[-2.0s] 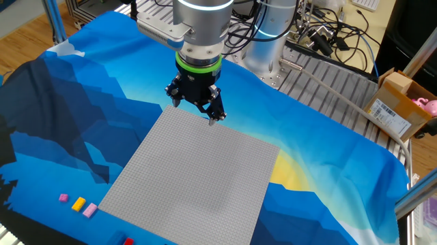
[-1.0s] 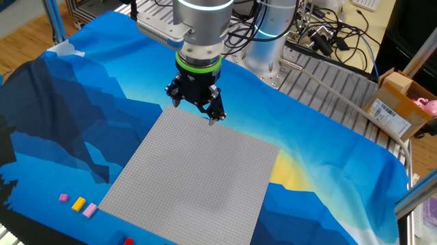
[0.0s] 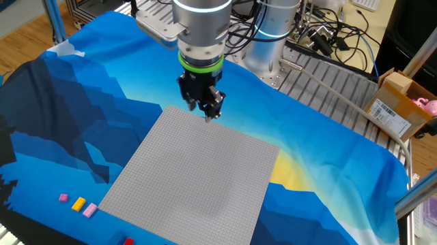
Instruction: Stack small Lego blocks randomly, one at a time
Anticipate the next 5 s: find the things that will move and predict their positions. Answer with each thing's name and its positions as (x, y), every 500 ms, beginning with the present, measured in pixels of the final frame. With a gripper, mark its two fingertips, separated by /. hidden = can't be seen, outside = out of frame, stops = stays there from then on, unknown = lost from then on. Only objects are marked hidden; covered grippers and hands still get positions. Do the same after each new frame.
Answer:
gripper: (209, 118)/(195, 108) (209, 111)/(208, 110) (205, 115)/(205, 115) (188, 136)/(188, 136) (167, 156)/(167, 156) (152, 167)/(152, 167) (152, 167)/(152, 167) (153, 166)/(153, 166) (153, 167)/(151, 166) (145, 187)/(132, 179) (128, 215)/(113, 205)

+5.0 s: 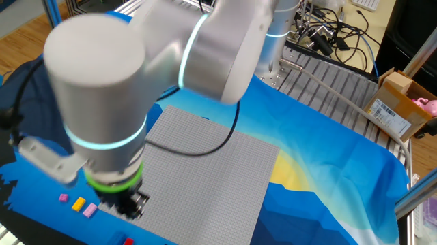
blue Lego brick: (117, 240) (117, 240) (117, 240) (117, 240) (117, 240) hidden hidden hidden hidden hidden (136, 214)
gripper: (128, 215)/(113, 205) (116, 234)/(102, 225) (121, 233)/(108, 224) (119, 239)/(105, 230) (121, 236)/(108, 228) (121, 237)/(107, 228) (122, 240)/(108, 232) (123, 241)/(109, 233) (120, 240)/(113, 236) (120, 235)/(115, 232) (144, 208)/(139, 206)

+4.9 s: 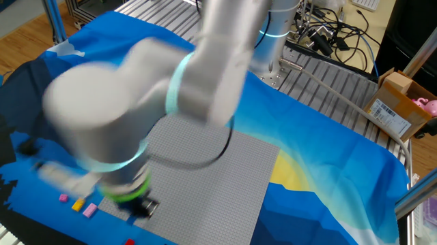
blue Lego brick: (135, 215) (140, 212) (145, 208) stops
gripper: (144, 208)/(139, 206) (154, 203)/(149, 201) (152, 201)/(148, 199) (153, 202)/(149, 200) (152, 204)/(148, 202) (153, 203)/(148, 201) (153, 204)/(149, 202) (153, 204)/(149, 202) stops

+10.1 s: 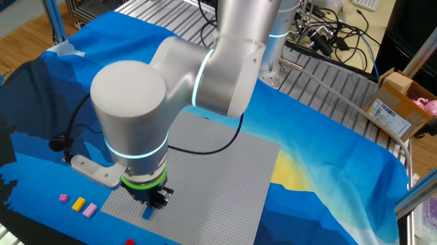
gripper: (155, 204)/(146, 200) (151, 204)/(151, 204) (151, 206)/(151, 206) (152, 206)/(152, 206) (152, 205)/(152, 205) (151, 205)/(151, 205) (144, 216)/(138, 212) (134, 238)/(121, 229) (136, 244)/(123, 235) outside/(124, 236) outside/(125, 243)

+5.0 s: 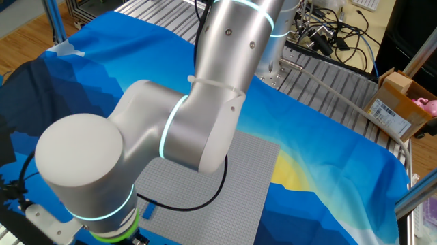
red Lego brick: hidden hidden (133, 230) (138, 213) (142, 209) (139, 211) (141, 205) stops
gripper: outside/(125, 243) (132, 243)/(128, 240) (141, 225)/(137, 223) (140, 208)/(135, 206) (146, 201)/(142, 198) (145, 205)/(141, 203) (146, 201)/(142, 199) stops

